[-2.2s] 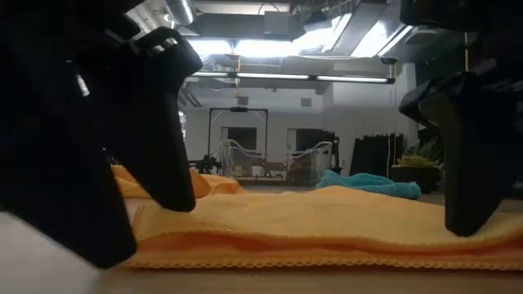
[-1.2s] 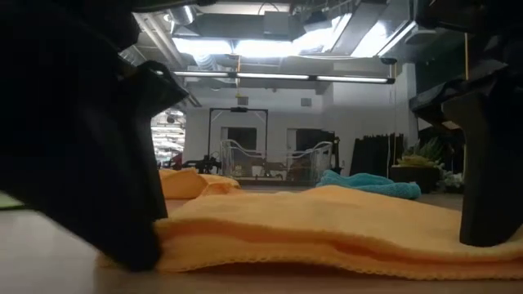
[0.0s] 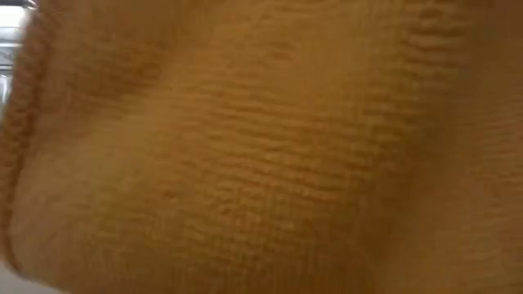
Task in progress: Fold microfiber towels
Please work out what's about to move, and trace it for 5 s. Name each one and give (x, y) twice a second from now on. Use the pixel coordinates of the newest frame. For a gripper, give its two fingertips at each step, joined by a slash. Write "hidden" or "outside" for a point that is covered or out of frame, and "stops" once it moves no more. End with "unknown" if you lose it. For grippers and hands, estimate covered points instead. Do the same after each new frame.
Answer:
orange microfiber towel: (302, 155) (307, 176) (311, 198) (315, 216) (315, 222) stops
robot's left gripper: outside (221, 67)/(221, 67) (220, 147)/(220, 147) (227, 154)/(224, 158) (195, 126)/(191, 132) outside outside outside outside outside outside
robot's right gripper: outside (447, 121)/(446, 121) (412, 191)/(412, 191) (410, 197)/(406, 192) (400, 176)/(395, 172) (366, 72)/(365, 100) (340, 154)/(340, 163) (315, 171)/(314, 177) (292, 201)/(299, 209) (331, 248)/(324, 247) (331, 258)/(328, 256)

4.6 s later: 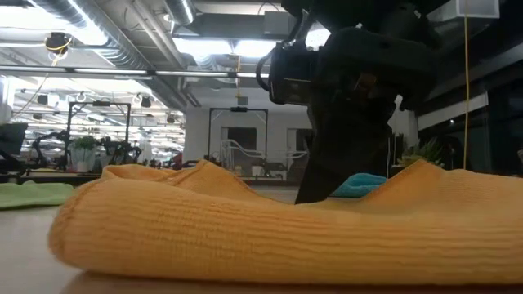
orange microfiber towel: (315, 228) (316, 224) (323, 216) (339, 203) (360, 198) (381, 193) (397, 189) (391, 194) (377, 197) (373, 209) (392, 227)
robot's right gripper: (333, 257)/(325, 254) (331, 258)/(330, 257) (317, 220)/(317, 220) (323, 152)/(323, 153) (338, 138)/(338, 138) (351, 143)/(352, 143) (371, 169)/(371, 169) (369, 164)/(372, 154) (359, 186)/(369, 183) (359, 230)/(353, 236) (365, 113)/(358, 144)

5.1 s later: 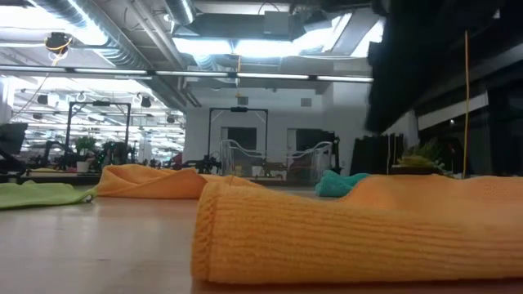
orange microfiber towel: (392, 227) (392, 227) (392, 227) (392, 227) (392, 226) (388, 216) (377, 203) (377, 193) (382, 187) (381, 186) (377, 188)
robot's left gripper: outside outside outside outside outside outside outside (324, 37)/(340, 21) (358, 96)/(368, 79) (316, 159)/(319, 148) (244, 208)/(240, 204)
robot's right gripper: (390, 106)/(384, 129) (469, 75)/(469, 86) (469, 140)/(470, 167) (449, 185)/(452, 202) (440, 184)/(443, 198) (403, 146)/(403, 148) (365, 121)/(365, 122) (373, 106)/(373, 106) (415, 77)/(415, 78) stops

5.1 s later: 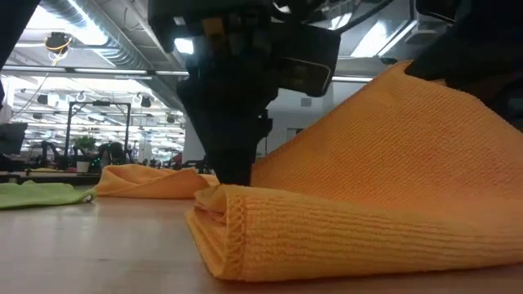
orange microfiber towel: (376, 188) (374, 191) (369, 190) (358, 191) (346, 193) (335, 194) (326, 198) (321, 207) (311, 211) stops
robot's left gripper: (236, 209)/(232, 206) (222, 194)/(218, 192) (202, 183)/(202, 183) (199, 155)/(199, 155) (209, 155)/(209, 155) (208, 158)/(208, 158) (202, 159)/(202, 159) (199, 159)/(199, 159) (169, 173)/(169, 173) (165, 170)/(167, 172) (193, 64)/(196, 51)
robot's right gripper: (415, 78)/(415, 79) (417, 87)/(417, 88) (410, 89)/(410, 89) (387, 92)/(387, 92) (379, 129)/(379, 130) (362, 150)/(362, 150) (352, 161)/(352, 161) (342, 189)/(342, 190) (335, 188)/(339, 192) (322, 169)/(331, 176) (343, 123)/(343, 144)

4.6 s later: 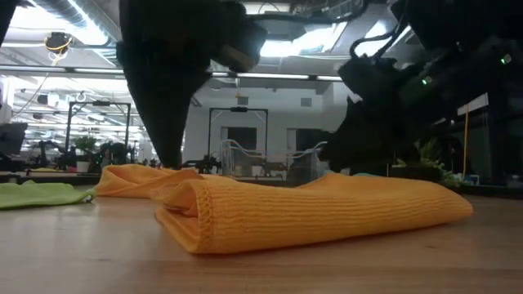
orange microfiber towel: (309, 212) (309, 212) (309, 212) (309, 212) (309, 212) (302, 212) (292, 212) (290, 212) (290, 212) (302, 220) (317, 229)
robot's left gripper: (165, 159)/(166, 161) (219, 37)/(224, 20) (270, 29)/(281, 13) (235, 108)/(239, 105) (230, 192)/(232, 194) (255, 205)/(262, 204) (340, 168)/(351, 164) (263, 70)/(267, 63) outside outside outside
robot's right gripper: (318, 158)/(328, 166) (350, 120)/(350, 144) (367, 113)/(369, 140) (404, 103)/(407, 130) (367, 160)/(372, 176) (367, 207)/(370, 210) (314, 191)/(317, 192) (287, 153)/(292, 161) (229, 179)/(242, 180) (262, 189)/(276, 190) (241, 233)/(251, 227)

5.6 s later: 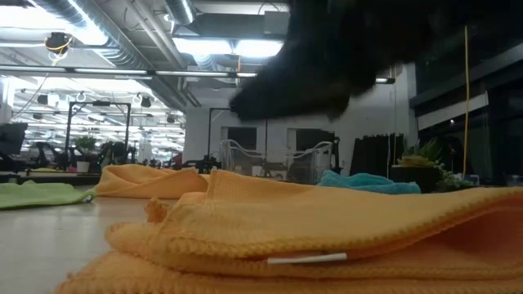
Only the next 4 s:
robot's left gripper: outside outside outside outside (181, 201)/(13, 227) (176, 199)/(59, 240) (178, 201)/(60, 251) (183, 226)/outside (163, 283)/outside
robot's right gripper: (233, 101)/(240, 112) outside/(346, 10) outside outside/(520, 13) outside/(481, 86) outside/(468, 168) outside/(430, 196) outside/(437, 220) outside/(428, 272)

